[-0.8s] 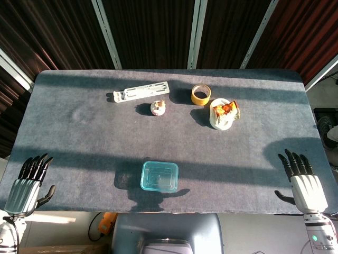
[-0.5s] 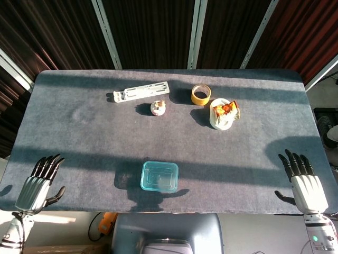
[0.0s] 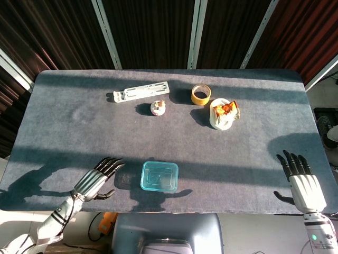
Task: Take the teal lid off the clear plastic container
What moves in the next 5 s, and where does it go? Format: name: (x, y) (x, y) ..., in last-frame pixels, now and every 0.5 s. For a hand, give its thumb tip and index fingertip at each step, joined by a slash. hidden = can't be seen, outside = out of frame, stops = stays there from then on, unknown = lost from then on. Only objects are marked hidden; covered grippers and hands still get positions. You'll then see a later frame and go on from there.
teal plastic lid: (160, 176) (160, 176) (162, 176) (162, 175) (163, 175) (165, 177) stops
clear plastic container: (160, 177) (160, 177) (162, 176) (162, 175) (163, 176) (165, 177) stops
left robot hand: (114, 190)/(125, 164) (136, 192)/(148, 166) (148, 190)/(160, 164) (151, 191)/(165, 163) (153, 192)/(167, 163) (155, 194)/(170, 165) (159, 194)/(172, 166) stops
right robot hand: (274, 192)/(277, 155) (275, 193)/(277, 156) (274, 194)/(276, 157) (274, 195)/(276, 157) (266, 196)/(264, 159) (240, 195)/(233, 164) (205, 195)/(196, 177) (189, 196)/(181, 186) (186, 195)/(179, 186) stops

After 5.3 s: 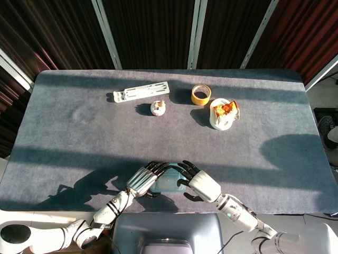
teal plastic lid: (167, 177) (167, 177) (167, 177) (168, 177) (168, 178) (171, 177) (178, 169) (191, 159) (210, 161) (212, 164) (212, 164)
left robot hand: (160, 193)/(172, 166) (160, 193)/(172, 166) (160, 193)/(172, 166) (160, 193)/(172, 167) (160, 195)/(173, 168) (159, 192)/(173, 167) (154, 184)/(167, 160) (137, 175)/(146, 150) (109, 171)/(114, 145) (81, 176)/(83, 148) (43, 184)/(36, 155)
right robot hand: (184, 194)/(178, 186) (183, 193)/(177, 185) (182, 193)/(176, 185) (181, 190)/(175, 182) (178, 186)/(174, 178) (179, 186)/(178, 182) (183, 182)/(182, 176) (191, 169)/(193, 165) (207, 167)/(205, 157) (212, 188)/(198, 159) (270, 184)/(270, 149)

